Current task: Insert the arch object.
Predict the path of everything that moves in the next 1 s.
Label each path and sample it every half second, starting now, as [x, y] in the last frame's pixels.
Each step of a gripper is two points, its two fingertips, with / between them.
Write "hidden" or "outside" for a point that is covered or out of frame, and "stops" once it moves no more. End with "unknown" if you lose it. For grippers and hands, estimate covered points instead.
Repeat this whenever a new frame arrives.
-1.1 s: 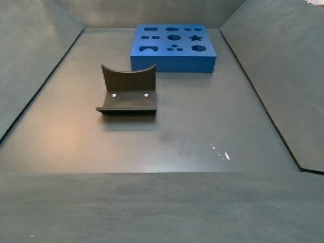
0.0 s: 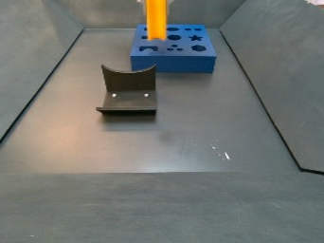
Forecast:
yellow arch peg: [156, 18] [148, 28] [151, 34]
robot gripper: [145, 15]/[168, 15] [137, 25]/[160, 25] [140, 31]/[162, 31]

